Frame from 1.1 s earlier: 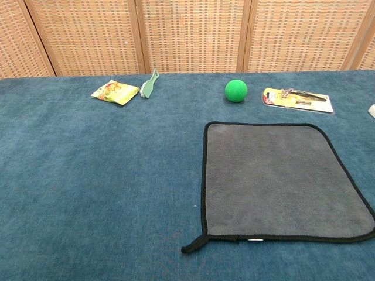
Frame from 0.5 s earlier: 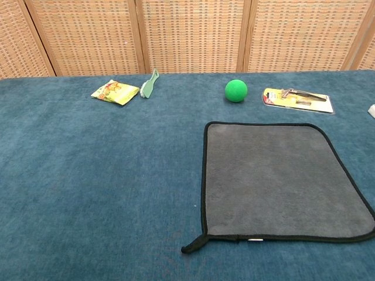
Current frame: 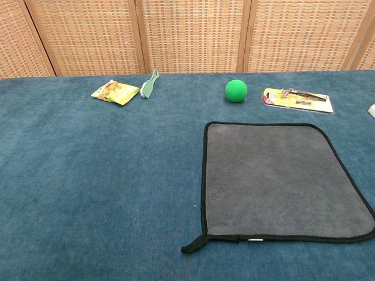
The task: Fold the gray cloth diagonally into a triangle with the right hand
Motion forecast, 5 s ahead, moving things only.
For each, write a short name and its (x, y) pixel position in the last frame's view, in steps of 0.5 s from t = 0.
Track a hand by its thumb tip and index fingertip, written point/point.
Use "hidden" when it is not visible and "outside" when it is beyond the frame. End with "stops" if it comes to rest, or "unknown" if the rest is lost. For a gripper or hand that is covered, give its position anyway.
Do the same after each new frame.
gray and green cloth: (280, 185) (280, 185) (280, 185) (280, 185) (280, 185) (280, 185) (279, 184) (277, 182) (277, 182) (276, 182) (272, 180)
right five-fingered robot hand: outside outside (373, 237)/(343, 174) (353, 240)/(332, 184) (359, 240)/(341, 187) (359, 239)/(341, 191) (356, 227)/(339, 190) (357, 216)/(350, 196) (356, 214)/(362, 208) (349, 208)/(358, 203) (332, 190)/(342, 183)

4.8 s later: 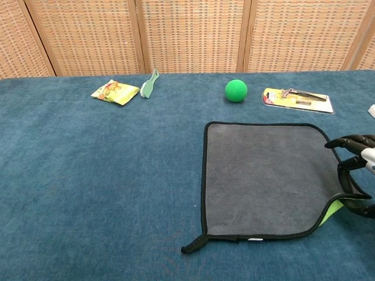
gray and green cloth: (275, 181) (269, 177) (264, 173) (258, 168) (253, 166) (249, 164) (246, 161) (244, 159) (242, 159) stops
right five-fingered robot hand: (340, 200)/(349, 193) (321, 175)/(330, 167) (295, 155)/(303, 148) (268, 141)/(275, 134) (253, 136)/(259, 130) (243, 133)/(248, 126) (238, 128)/(242, 121) (234, 125)/(239, 118) (228, 124)/(233, 118) (225, 125)/(229, 119) (221, 125)/(225, 118)

